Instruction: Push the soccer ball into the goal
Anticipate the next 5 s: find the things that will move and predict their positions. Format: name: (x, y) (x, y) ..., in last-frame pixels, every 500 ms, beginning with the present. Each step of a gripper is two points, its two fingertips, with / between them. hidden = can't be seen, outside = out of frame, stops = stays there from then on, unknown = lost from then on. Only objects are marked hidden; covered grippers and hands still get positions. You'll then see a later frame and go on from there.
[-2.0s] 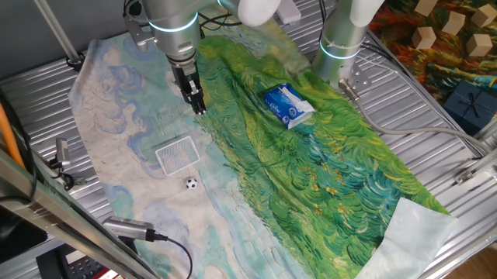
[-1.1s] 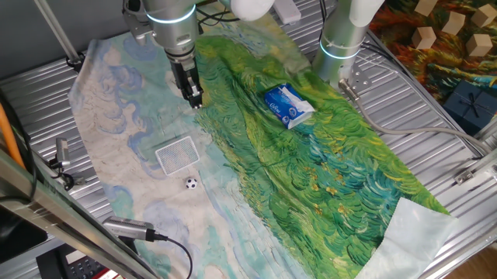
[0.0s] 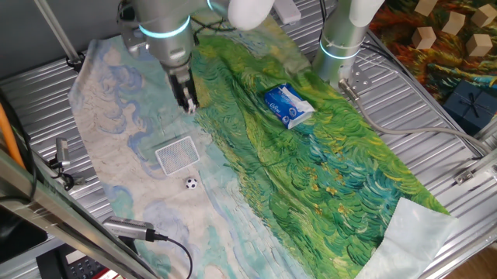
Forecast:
gripper: (189, 115)/(189, 115) (187, 124)/(187, 124) (176, 123)/(176, 123) (159, 100)/(159, 100) (171, 92)/(171, 92) (180, 110)/(180, 110) (183, 118)/(183, 118) stops

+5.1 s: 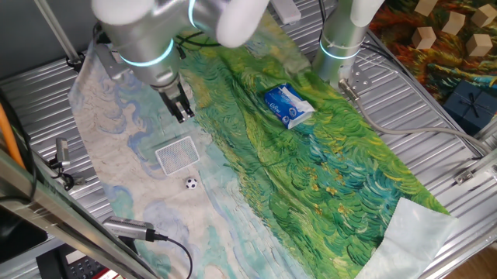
gripper: (183, 118)/(183, 118) (184, 118)/(184, 118) (184, 118)/(184, 118) (190, 132)/(190, 132) (194, 158)/(194, 158) (196, 169)/(196, 169) (193, 177)/(193, 177) stops

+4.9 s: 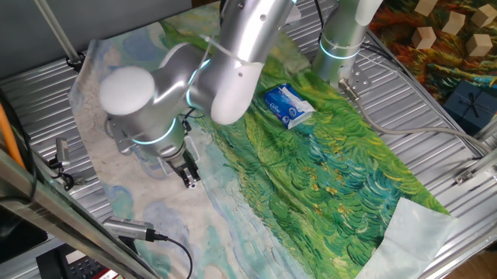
small black and white soccer ball: (192, 184) (192, 184) (192, 184) (192, 184) (182, 187) (174, 190) (169, 194) (168, 195) (165, 196) (155, 201) (151, 203)
gripper: (194, 178)/(194, 178) (195, 178)/(195, 178) (197, 181)/(197, 181) (206, 179)/(206, 179) (201, 182)/(201, 182) (181, 182)/(181, 182) (191, 179)/(191, 179) (194, 183)/(194, 183) (180, 189)/(180, 189) (164, 194)/(164, 194) (164, 191)/(164, 191)

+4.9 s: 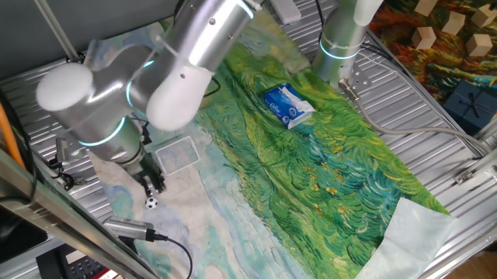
small black and white soccer ball: (151, 203) (151, 203) hidden hidden hidden (135, 181) (135, 181) (135, 181) hidden hidden (135, 181)
gripper: (163, 192)/(163, 192) (163, 211)/(163, 211) (160, 220)/(160, 220) (159, 209)/(159, 209) (159, 179)/(159, 179) (157, 174)/(157, 174) (151, 190)/(151, 190) (149, 192)/(149, 192) (143, 193)/(143, 193) (142, 194)/(142, 194) (143, 187)/(143, 187)

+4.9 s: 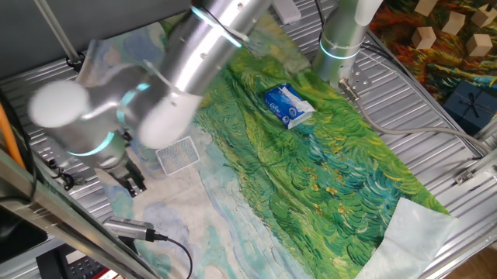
gripper: (143, 189)/(143, 189) (147, 180)/(147, 180) (145, 181)/(145, 181) (145, 180)/(145, 180) (145, 181)/(145, 181) (140, 185)/(140, 185) (141, 188)/(141, 188) (140, 193)/(140, 193) (140, 195)/(140, 195) (143, 192)/(143, 192) (151, 174)/(151, 174)

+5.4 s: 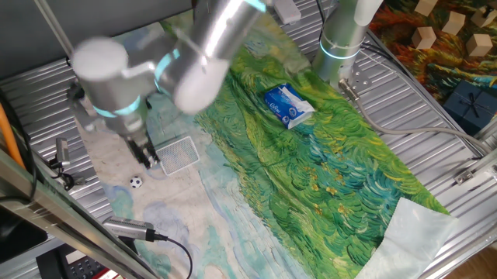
gripper: (151, 166)/(151, 166) (150, 165)/(150, 165) (151, 164)/(151, 164) (152, 163)/(152, 163) (151, 164)/(151, 164) (152, 164)/(152, 164) (152, 164)/(152, 164) (151, 164)/(151, 164) (150, 169)/(150, 169) (144, 184)/(144, 184) (138, 192)/(138, 192)

